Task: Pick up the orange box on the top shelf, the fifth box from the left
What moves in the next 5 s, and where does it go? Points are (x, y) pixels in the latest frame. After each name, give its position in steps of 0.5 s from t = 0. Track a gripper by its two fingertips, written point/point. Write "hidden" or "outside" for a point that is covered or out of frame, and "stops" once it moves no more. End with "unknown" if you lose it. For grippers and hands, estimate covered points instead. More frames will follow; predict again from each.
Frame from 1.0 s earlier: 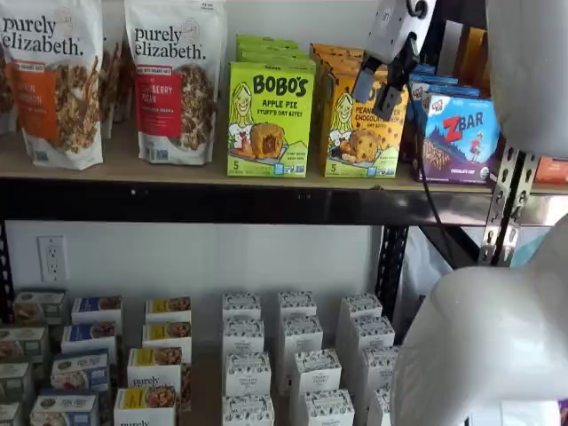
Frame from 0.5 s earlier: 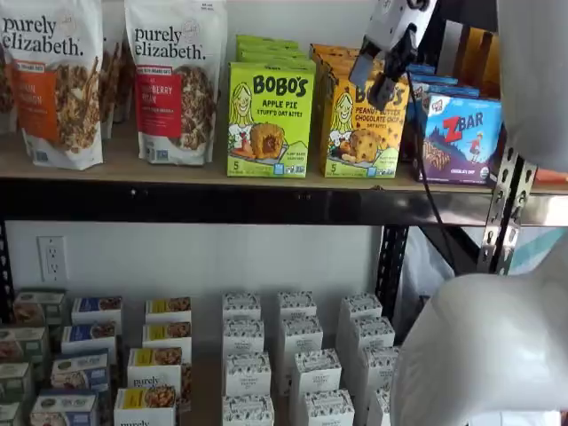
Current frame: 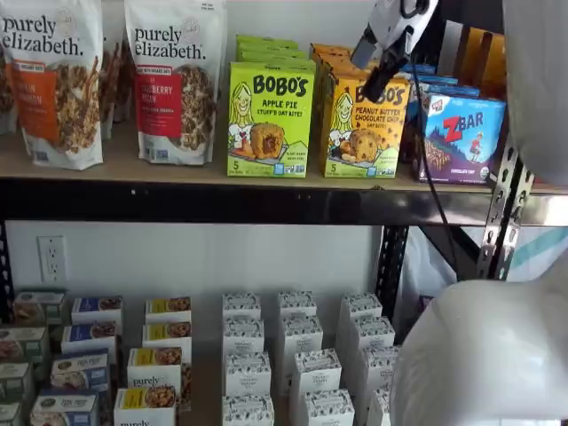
robot gripper: (358, 64)/(370, 98) (367, 59)/(377, 95) (369, 61)/(379, 96) (370, 62)/(379, 95) (370, 62)/(380, 95) (378, 72)/(390, 105) (382, 77)/(396, 113) (380, 76)/(393, 112) (379, 78)/(392, 115) (378, 79)/(391, 118) (377, 80)/(389, 119)

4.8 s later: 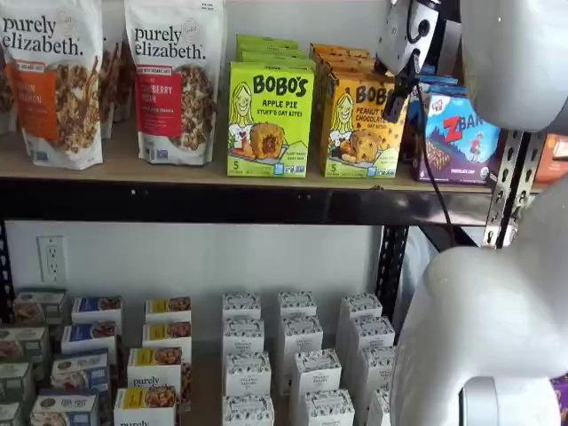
robot gripper: (377, 80)/(390, 119) (377, 81)/(388, 120) (377, 82)/(387, 120) (376, 82)/(386, 121) (375, 83)/(385, 121) (375, 84)/(384, 121) (376, 90)/(383, 120) (376, 96)/(381, 119) (376, 93)/(381, 115) (380, 91)/(385, 112) (384, 98)/(390, 120)

